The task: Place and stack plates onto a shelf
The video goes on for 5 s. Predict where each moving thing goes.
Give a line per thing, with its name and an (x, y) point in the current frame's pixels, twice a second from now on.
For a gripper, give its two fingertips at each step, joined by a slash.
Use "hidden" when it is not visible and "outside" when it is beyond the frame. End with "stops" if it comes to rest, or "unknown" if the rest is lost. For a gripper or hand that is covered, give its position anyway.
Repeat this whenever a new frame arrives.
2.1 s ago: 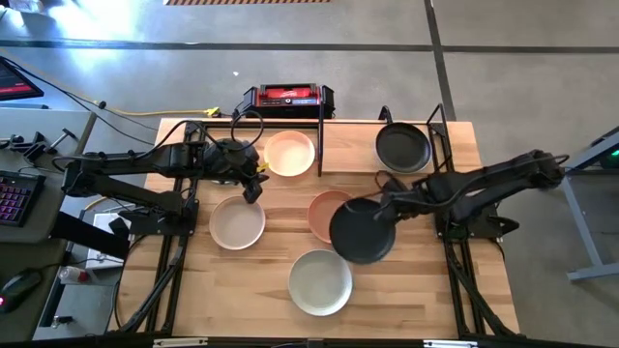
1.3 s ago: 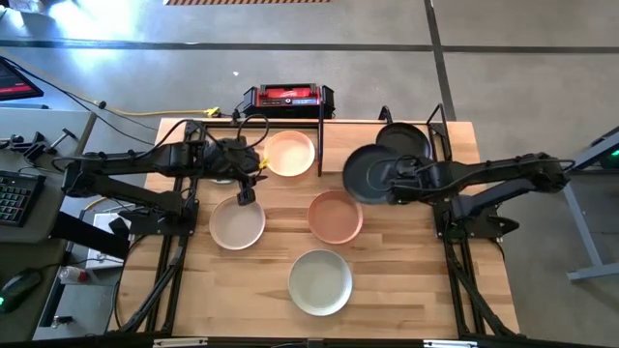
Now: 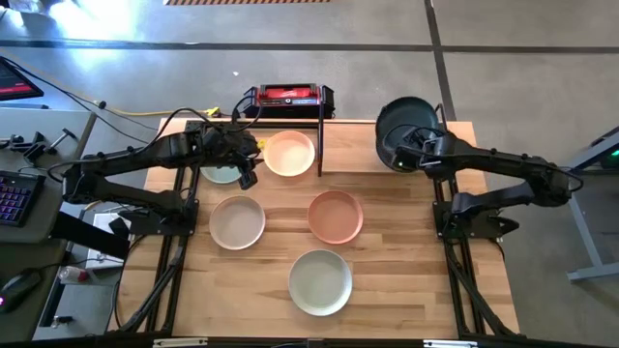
dark teal plate: (407, 128) (409, 128) (406, 135) (405, 141) (406, 143) (403, 146) stops

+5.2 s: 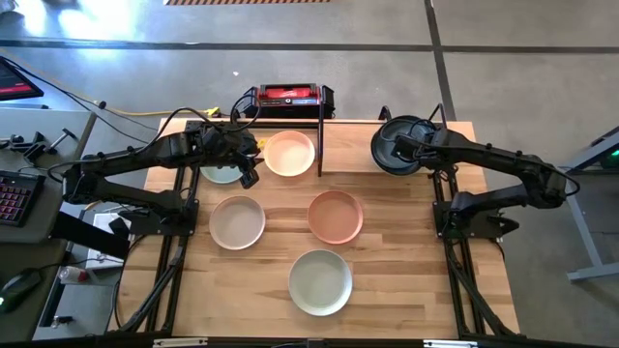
robot's left gripper: (261, 152)/(264, 159) (261, 152)/(264, 159) (261, 152)/(264, 159) (261, 152)/(264, 159) (261, 152)/(264, 159) (261, 152)/(264, 159) (261, 152)/(264, 159) (261, 152)/(264, 159) (263, 151)/(267, 157) (264, 150)/(269, 155) (277, 173)/(281, 177)
robot's right gripper: (424, 154)/(424, 154) (423, 155)/(423, 155) (423, 156)/(423, 156) (423, 156)/(423, 156) (421, 153)/(427, 158) (397, 155)/(404, 159) (367, 159)/(373, 160) (363, 173)/(368, 173) (359, 193)/(364, 193) (342, 217)/(347, 216) (324, 235)/(328, 235)

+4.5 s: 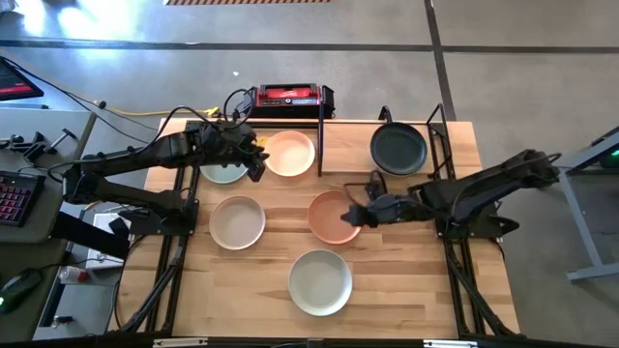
light grey plate: (320, 282) (320, 282) (320, 282) (320, 282) (320, 282) (320, 282) (319, 284) (316, 286) (315, 285) (309, 251) (300, 217)
robot's left gripper: (264, 150)/(269, 155) (277, 173)/(281, 177) (286, 206)/(290, 210) (295, 230)/(298, 235) (297, 248)/(301, 253) (297, 256)/(301, 261) (297, 261)/(301, 265) (299, 262)/(300, 263) (299, 259)/(299, 259) (291, 227)/(291, 227) (279, 193)/(279, 193)
robot's right gripper: (342, 217)/(347, 216) (324, 235)/(328, 235) (320, 242)/(321, 239) (330, 227)/(329, 223) (331, 229)/(331, 226) (331, 230)/(332, 227) (331, 231)/(332, 227) (331, 230)/(332, 227) (331, 230)/(331, 226) (326, 212)/(326, 207) (325, 174)/(324, 168)

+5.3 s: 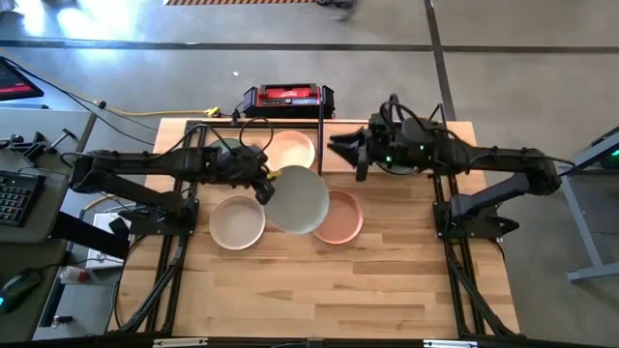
light grey plate: (295, 199) (298, 167) (298, 149) (303, 141) (308, 138) (313, 139) (316, 145) (328, 141) (355, 129) (374, 127) (384, 131)
robot's left gripper: (275, 178)/(275, 178) (272, 151)/(272, 151) (268, 138)/(269, 138) (273, 131)/(273, 131) (280, 130)/(281, 130) (283, 131)/(284, 132) (290, 136)/(293, 138) (290, 124)/(294, 128) (286, 122)/(291, 126) (285, 126)/(290, 130) (285, 127)/(289, 131)
robot's right gripper: (328, 146)/(331, 140) (339, 129)/(343, 124) (341, 138)/(346, 131) (337, 141)/(341, 135) (337, 134)/(341, 129) (341, 130)/(342, 130) (342, 131)/(342, 131) (351, 129)/(351, 129) (385, 112)/(385, 112) (397, 121)/(397, 121) (410, 133)/(410, 133)

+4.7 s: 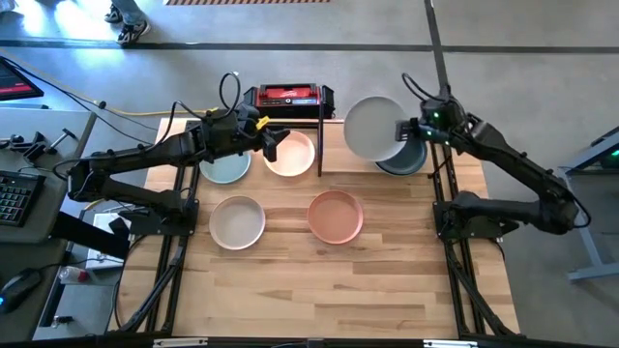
light grey plate: (376, 129) (390, 133) (400, 140) (401, 143) (400, 144) (399, 146) stops
robot's right gripper: (402, 124)/(402, 124) (415, 140)/(415, 140) (424, 147)/(424, 147) (426, 151)/(426, 151) (425, 152)/(425, 152) (423, 153)/(423, 153) (423, 153)/(423, 153) (425, 155)/(425, 155) (425, 154)/(425, 154) (422, 153)/(428, 156) (418, 151)/(424, 154)

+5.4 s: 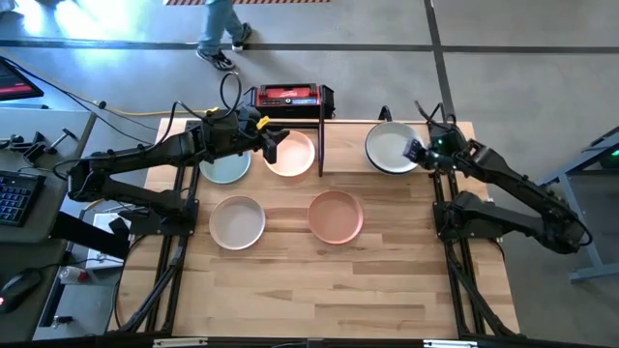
robot's right gripper: (404, 154)/(410, 157) (378, 159)/(383, 161) (365, 166)/(370, 167) (365, 164)/(371, 165) (370, 163)/(376, 164) (379, 161)/(385, 163) (379, 156)/(385, 158) (371, 164)/(377, 165) (375, 163)/(381, 165) (380, 165)/(387, 166) (381, 164)/(387, 166)

